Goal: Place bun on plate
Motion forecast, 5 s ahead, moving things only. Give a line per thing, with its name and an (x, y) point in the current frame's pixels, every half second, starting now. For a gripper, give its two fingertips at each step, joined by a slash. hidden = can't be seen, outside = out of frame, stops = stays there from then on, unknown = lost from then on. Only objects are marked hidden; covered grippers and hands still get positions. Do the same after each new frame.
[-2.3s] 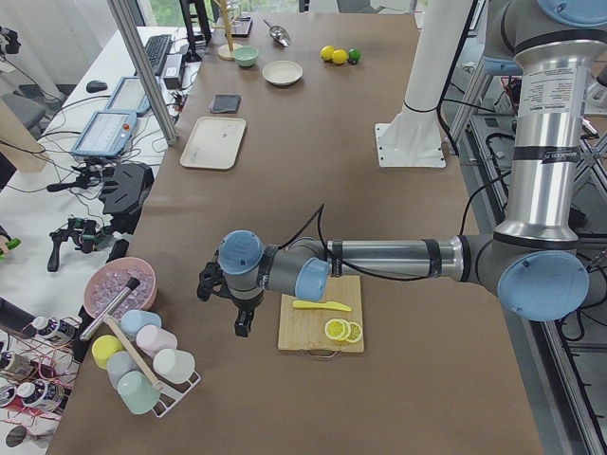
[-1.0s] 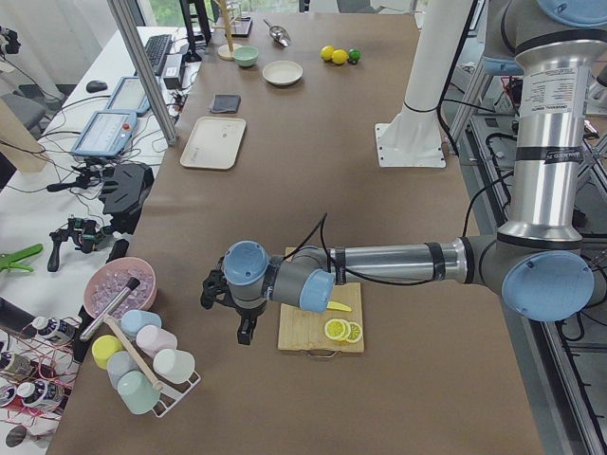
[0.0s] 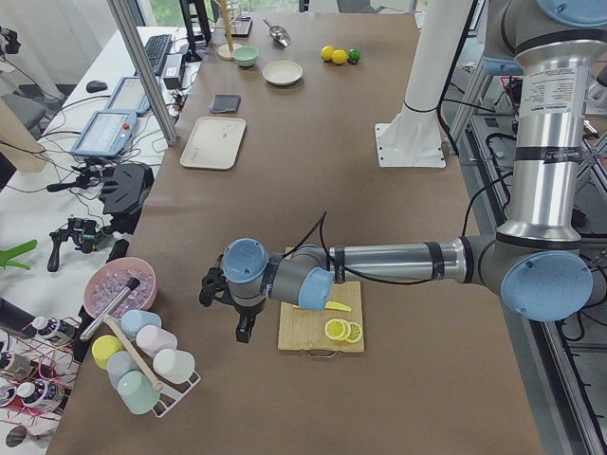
left gripper: (242, 342)/(244, 336) (242, 343)/(244, 336) (243, 343)/(245, 336) (239, 337)/(242, 330) (233, 324)/(236, 318) stops
right gripper: outside outside outside outside (297, 20)/(297, 17) (294, 31)/(294, 28) (290, 49)/(290, 45) (288, 60)/(288, 56) (288, 63)/(288, 59) stops

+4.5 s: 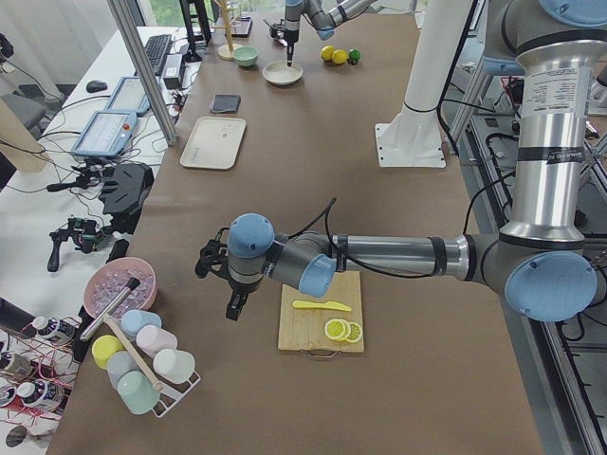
cream round plate: (283, 72) (288, 74) (290, 82) (291, 92) (295, 119) (298, 132) (299, 136) (301, 141) stops
left gripper: (231, 319)/(234, 313) (232, 320)/(235, 314) (231, 319)/(234, 312) (230, 317)/(233, 310) (229, 309)/(232, 302) (239, 298)/(242, 292) (257, 285)/(260, 279) (275, 272)/(278, 266) (286, 269)/(289, 262) (293, 273)/(296, 265) (298, 274)/(301, 265)
right gripper: (289, 66)/(289, 63) (288, 65)/(288, 63) (291, 73)/(291, 71) (293, 82)/(293, 80) (298, 108)/(298, 105) (300, 119)/(301, 116) (301, 121)/(302, 118) (302, 122)/(303, 120) (300, 121)/(301, 117) (295, 116)/(297, 112) (294, 115)/(296, 111)

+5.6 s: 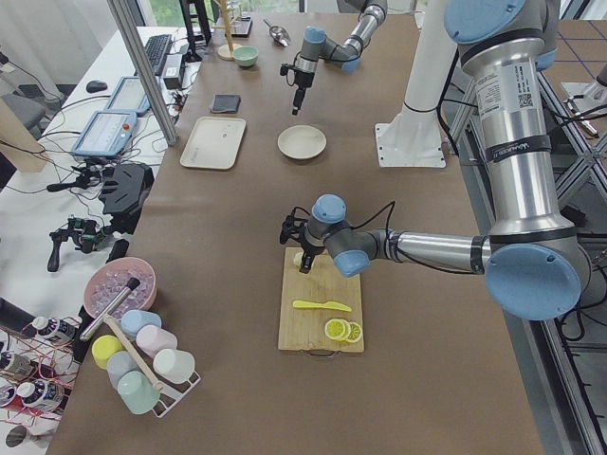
pale bun: (303, 260) (302, 256) (294, 236) (286, 217) (281, 195) (296, 161) (307, 137) (309, 141) stops
left gripper: (303, 273)/(306, 262) (305, 266)/(306, 257) (296, 244)/(298, 236) (288, 222)/(289, 215) (283, 198)/(285, 192) (297, 164)/(299, 159) (308, 139)/(311, 135) (310, 142)/(314, 138) (305, 146)/(310, 142) (285, 153)/(291, 149) (265, 159)/(272, 156)
right gripper: (294, 115)/(296, 111) (293, 112)/(295, 108) (289, 98)/(293, 95) (284, 83)/(290, 81) (281, 69)/(288, 67) (286, 57)/(290, 54) (290, 47)/(292, 43) (292, 46)/(293, 42) stops

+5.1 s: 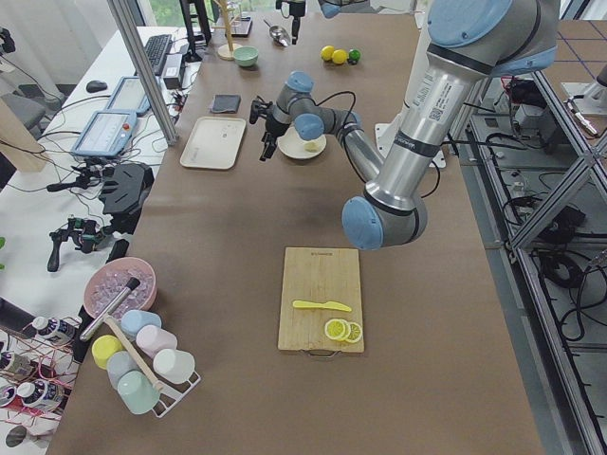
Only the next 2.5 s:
left gripper: (263, 160)/(269, 156) (251, 201)/(255, 197) (238, 243)/(242, 237) (232, 281)/(234, 275) (240, 310)/(242, 304) (246, 323)/(247, 317)

